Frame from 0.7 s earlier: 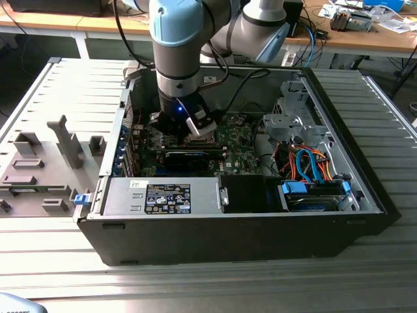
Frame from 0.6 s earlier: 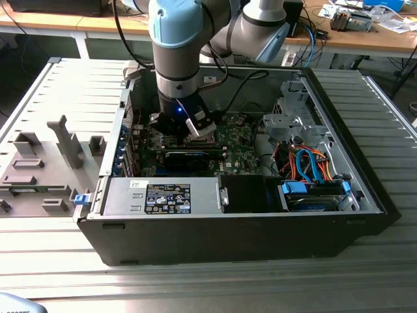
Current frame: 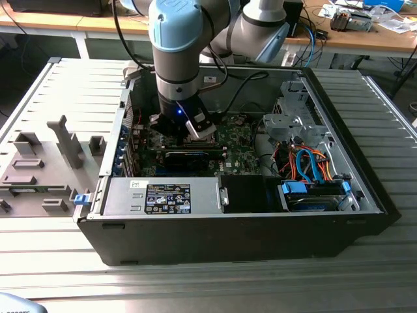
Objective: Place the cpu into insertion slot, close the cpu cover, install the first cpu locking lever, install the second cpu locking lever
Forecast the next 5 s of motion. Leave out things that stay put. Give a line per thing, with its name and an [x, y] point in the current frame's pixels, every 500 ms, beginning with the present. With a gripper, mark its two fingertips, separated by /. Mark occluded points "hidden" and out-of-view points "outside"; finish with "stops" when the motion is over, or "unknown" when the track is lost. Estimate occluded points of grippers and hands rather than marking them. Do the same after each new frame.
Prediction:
gripper: [181, 144]/[181, 144] [181, 143]/[181, 143] [181, 141]/[181, 141] [181, 138]/[181, 138] [181, 130]/[180, 130] [181, 132]/[181, 132] [183, 127]/[182, 127] [190, 131]/[189, 131] [190, 135]/[189, 135] [185, 138]/[185, 138] [182, 141]/[182, 141]

